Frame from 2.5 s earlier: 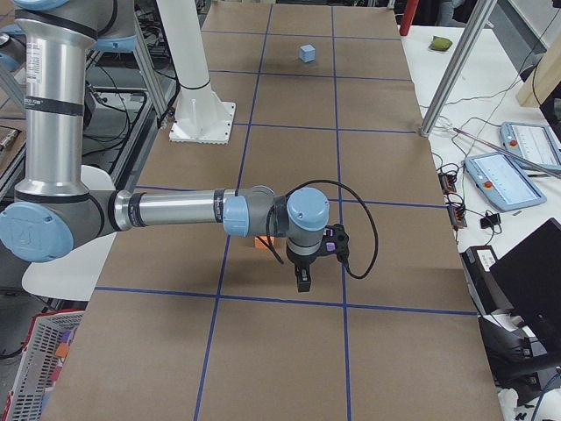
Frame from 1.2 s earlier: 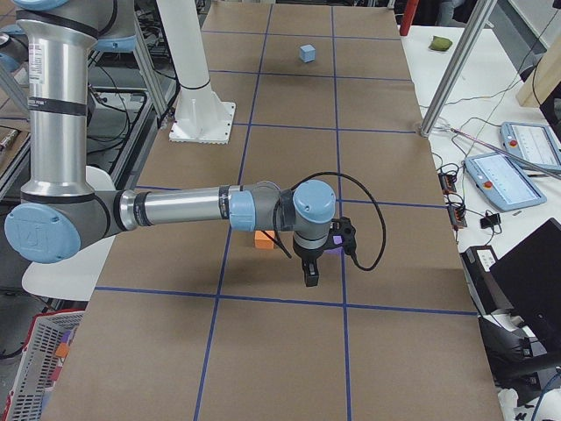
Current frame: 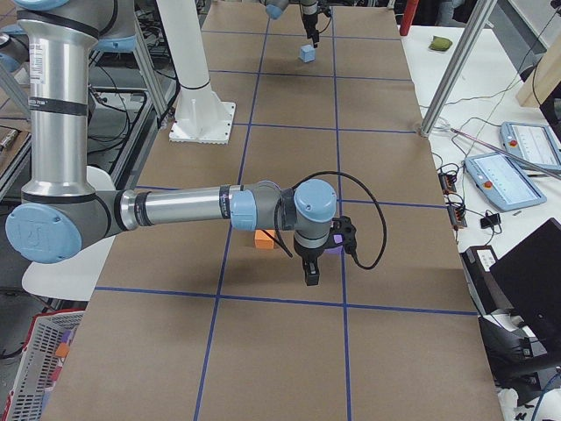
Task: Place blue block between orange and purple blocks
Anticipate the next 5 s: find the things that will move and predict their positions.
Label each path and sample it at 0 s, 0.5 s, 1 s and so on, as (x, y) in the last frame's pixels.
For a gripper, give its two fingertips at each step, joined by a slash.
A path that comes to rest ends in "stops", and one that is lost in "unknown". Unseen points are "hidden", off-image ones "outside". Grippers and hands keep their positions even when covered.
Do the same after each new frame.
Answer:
light blue block: (307, 54) (307, 54) (307, 54) (307, 54) (308, 54) (309, 66) (310, 79) (310, 97) (309, 111) (307, 120) (306, 122)
left black gripper: (316, 46)/(314, 43) (313, 51)/(311, 47) (310, 54)/(308, 50) (309, 55)/(308, 50) (308, 56)/(308, 51) (309, 68)/(309, 63) (310, 83)/(310, 77) (309, 101)/(310, 95) (307, 114)/(309, 108) (305, 123)/(308, 117) (308, 121)/(309, 115)
right black gripper: (312, 284)/(312, 275) (312, 285)/(312, 275) (312, 285)/(312, 275) (312, 285)/(312, 275) (312, 285)/(312, 275) (315, 282)/(315, 272) (319, 278)/(319, 269) (325, 267)/(325, 258) (335, 227)/(335, 219) (345, 165)/(348, 160) (339, 128)/(342, 123)

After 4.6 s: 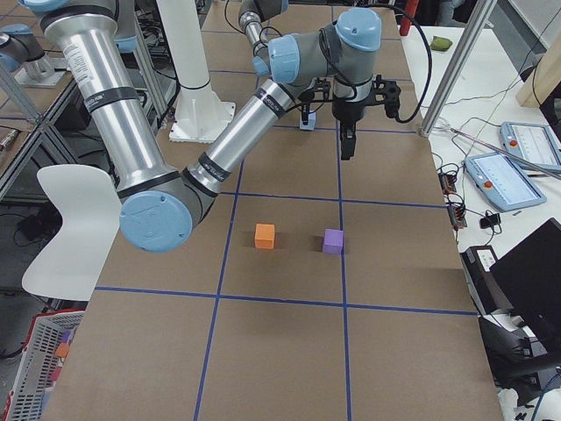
light blue block: (307, 121) (306, 123) (306, 123) (306, 123) (306, 123) (306, 123) (306, 123) (307, 120) (308, 116) (309, 112) (317, 112)
left black gripper: (305, 124)/(308, 118) (308, 120)/(309, 114) outside outside outside (325, 18)/(325, 13) (326, 19)/(326, 14) (327, 17)/(327, 13) (329, 14)/(329, 10) (331, 10)/(331, 6) outside
right black gripper: (346, 159)/(349, 153) (338, 125)/(341, 119) (329, 110)/(331, 105) (319, 98)/(320, 93) (310, 90)/(311, 85) (309, 106)/(310, 101) (307, 120)/(308, 114) (307, 123)/(308, 116) (307, 120)/(309, 113) (308, 117)/(309, 109) (316, 119)/(317, 109)

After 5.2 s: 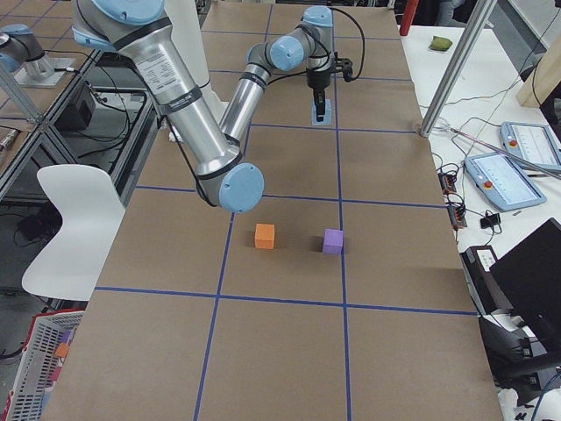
light blue block: (321, 112) (321, 165) (319, 204) (314, 227) (309, 230) (304, 233) (300, 236) stops
right black gripper: (320, 120)/(322, 110) (322, 172)/(324, 162) (319, 211)/(320, 201) (313, 235)/(314, 224) (308, 238)/(309, 228) (303, 241)/(304, 231) (299, 243)/(301, 233) (299, 244)/(300, 234) (299, 246)/(300, 234) (304, 251)/(305, 239) (317, 260)/(318, 250)

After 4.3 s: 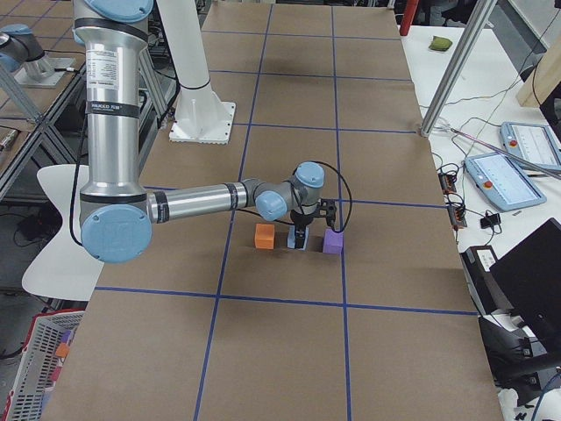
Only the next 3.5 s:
right black gripper: (299, 246)/(300, 234) (311, 256)/(312, 245) (324, 266)/(325, 255) (328, 276)/(329, 267) (325, 288)/(325, 278) (322, 300)/(321, 290) (318, 304)/(318, 293) (316, 301)/(316, 290)

